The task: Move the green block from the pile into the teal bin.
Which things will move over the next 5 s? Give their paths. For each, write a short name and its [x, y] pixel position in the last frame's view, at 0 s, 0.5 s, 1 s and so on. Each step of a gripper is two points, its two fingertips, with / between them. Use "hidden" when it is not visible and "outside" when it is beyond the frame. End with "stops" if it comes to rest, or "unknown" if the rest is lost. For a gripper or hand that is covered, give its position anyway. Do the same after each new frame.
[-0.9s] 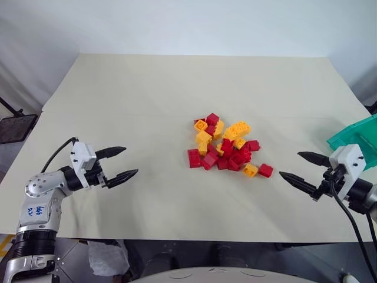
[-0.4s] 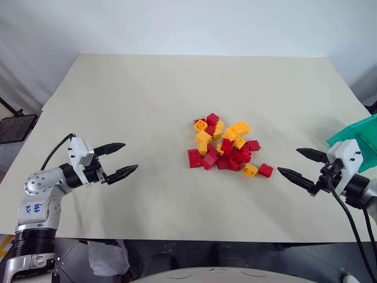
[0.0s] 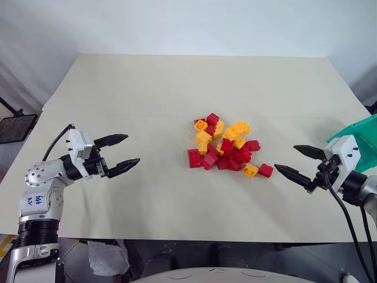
long yellow block: [241, 129] [241, 129] [241, 129] hidden [252, 116] [244, 111] [246, 111] [250, 112] [247, 112] [246, 111] [244, 110]
yellow block: [232, 134] [232, 134] [232, 134] [234, 132] [242, 125] [242, 126] [245, 126] [248, 127] [245, 126] [244, 127] hidden
red block: [227, 146] [227, 146] [227, 146] hidden [237, 142] hidden [246, 134] [249, 135] [246, 135] [246, 134] hidden
left gripper: [128, 136]/[140, 159] [137, 136]/[146, 161] [156, 133]/[163, 160] [163, 134]/[169, 161] [167, 131]/[173, 159] [168, 130]/[174, 157] [167, 131]/[174, 157] [164, 133]/[170, 159] [162, 133]/[168, 159] [163, 135]/[170, 161] [163, 138]/[171, 165]
right gripper: [293, 147]/[274, 165] [278, 146]/[269, 154] [209, 149]/[207, 150] [219, 145]/[218, 147] [234, 136]/[233, 139] [224, 135]/[224, 138] [229, 146]/[228, 149] [287, 150]/[273, 167] [307, 145]/[289, 166] [263, 128]/[253, 150] [231, 127]/[229, 148]

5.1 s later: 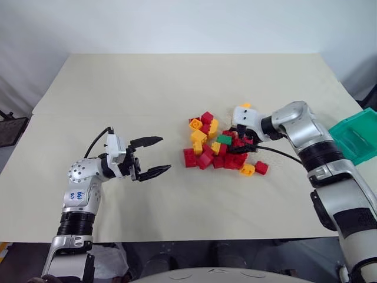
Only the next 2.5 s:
green block: [224, 140] [223, 140] [230, 127] [296, 114] [341, 120] [361, 125]
long yellow block: [243, 110] [242, 109] hidden [252, 111] stops
yellow block: hidden hidden [243, 124] [250, 126] stops
red block: hidden hidden [241, 133] [252, 134] [253, 133] [250, 132]
small yellow block: [216, 147] [208, 144] [207, 144] [215, 144] stops
left gripper: [163, 139]/[171, 166] [163, 137]/[172, 164] [166, 134]/[174, 162] [203, 128]/[211, 157] [221, 123]/[228, 153] [233, 121]/[241, 150]
right gripper: [229, 130]/[227, 150] [221, 132]/[218, 147] [228, 120]/[224, 132] [299, 106]/[287, 116] [344, 114]/[331, 120] [361, 122]/[350, 124]

